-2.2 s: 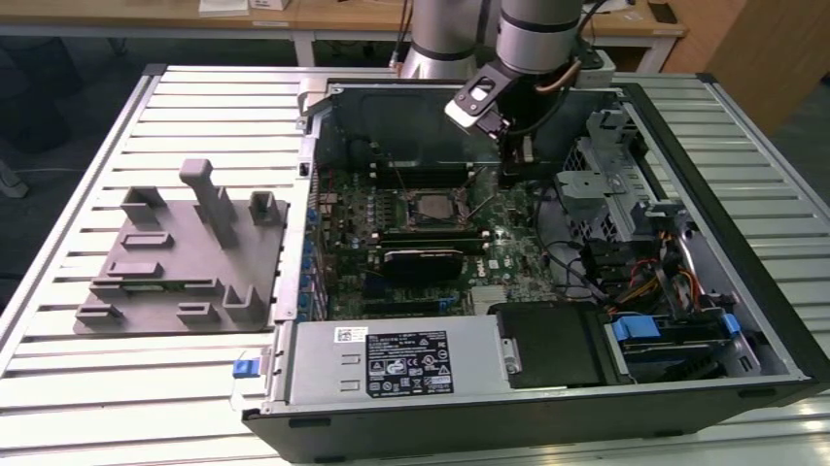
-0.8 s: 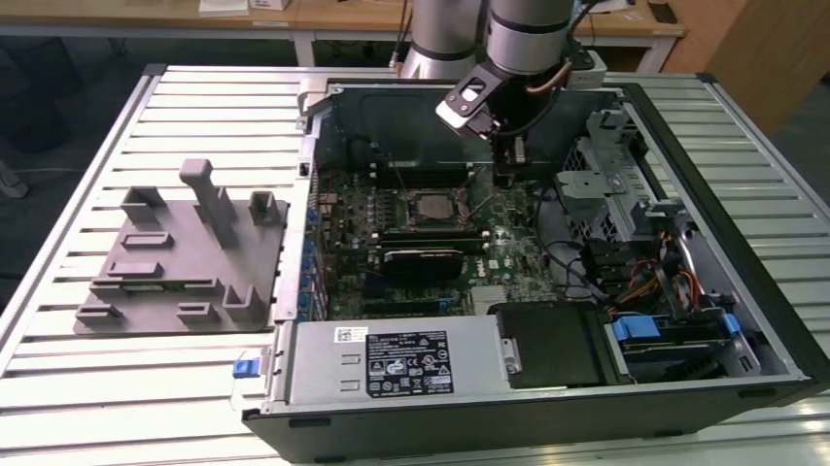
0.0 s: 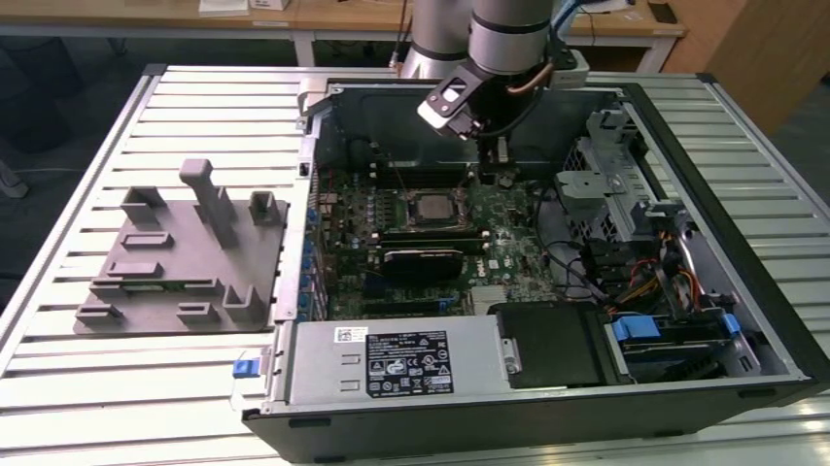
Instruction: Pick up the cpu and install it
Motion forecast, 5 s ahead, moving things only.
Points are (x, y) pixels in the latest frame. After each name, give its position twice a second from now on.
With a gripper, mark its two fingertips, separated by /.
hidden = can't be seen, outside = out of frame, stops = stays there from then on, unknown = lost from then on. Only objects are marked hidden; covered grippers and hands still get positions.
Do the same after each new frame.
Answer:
metal CPU socket retention plate: (467, 190) (463, 190) (460, 189) (457, 189) (454, 189) (452, 189) (451, 189) (448, 191) (444, 194) stops
gripper: (485, 182)/(485, 182) (475, 181)/(475, 180) (471, 180)/(471, 179) (471, 180)/(471, 179) (463, 181)/(463, 181) (460, 182)/(460, 182) (460, 183)/(460, 183) (457, 188)/(457, 188) (453, 195)/(453, 195) stops

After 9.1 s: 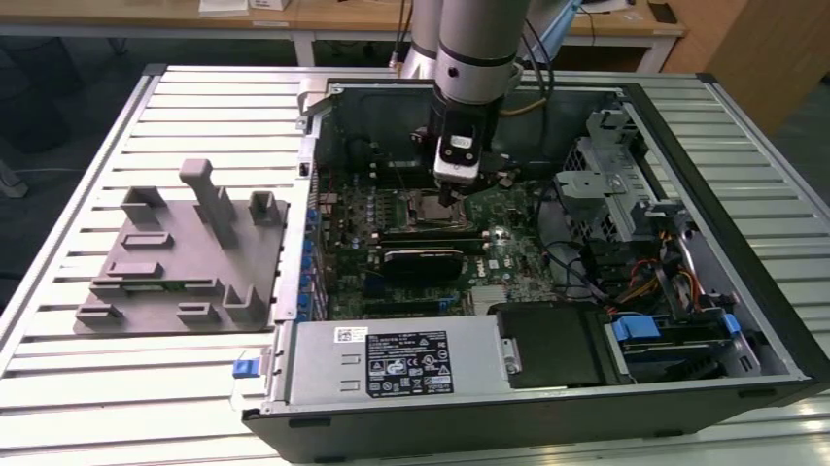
gripper: (447, 203)/(447, 203) (447, 203)/(447, 203) (447, 204)/(447, 203) (447, 204)/(447, 204) (447, 204)/(447, 204) (447, 205)/(447, 205) (448, 205)/(447, 205) (452, 205)/(451, 205) (445, 205)/(445, 205) (437, 207)/(436, 206) (430, 208)/(430, 208)

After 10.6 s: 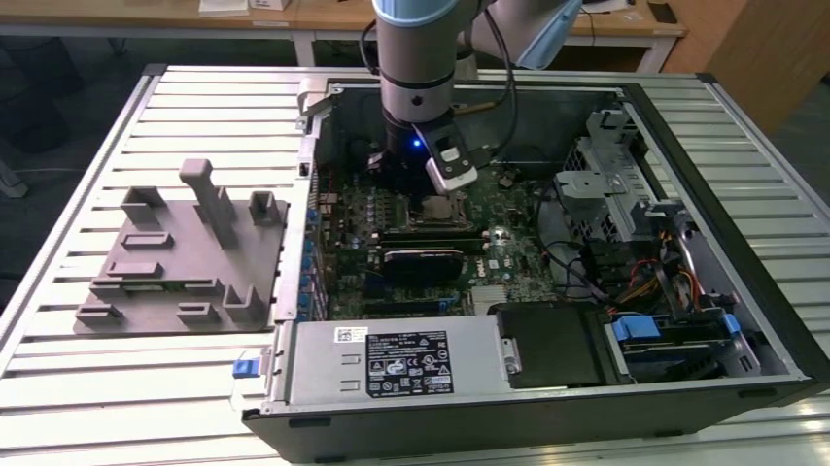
gripper: (417, 209)/(417, 209) (420, 209)/(420, 209) (423, 208)/(423, 208) (423, 208)/(423, 208) (423, 203)/(423, 203) (424, 197)/(424, 197) (424, 195)/(424, 195) (430, 195)/(430, 195) (441, 194)/(440, 194) stops

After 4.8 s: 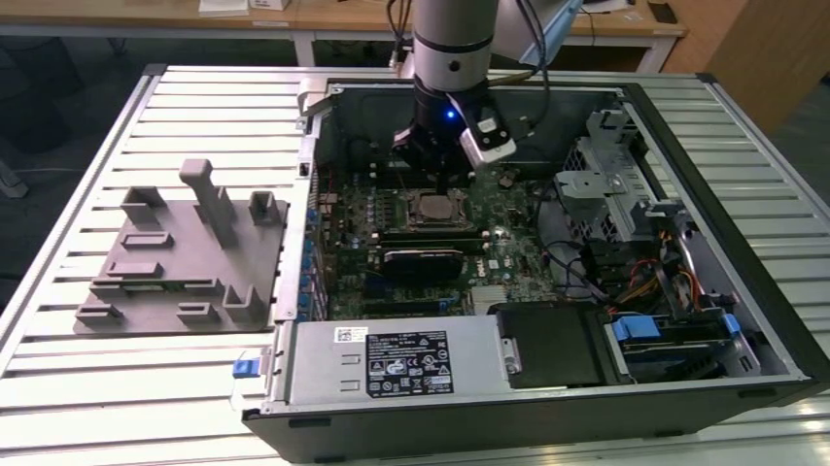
gripper: (442, 190)/(442, 190) (442, 189)/(442, 189) (442, 189)/(442, 189) (442, 189)/(442, 189) (440, 189)/(439, 189) (430, 189)/(430, 189) (416, 189)/(416, 189) (402, 189)/(401, 189) (393, 189)/(392, 189) stops

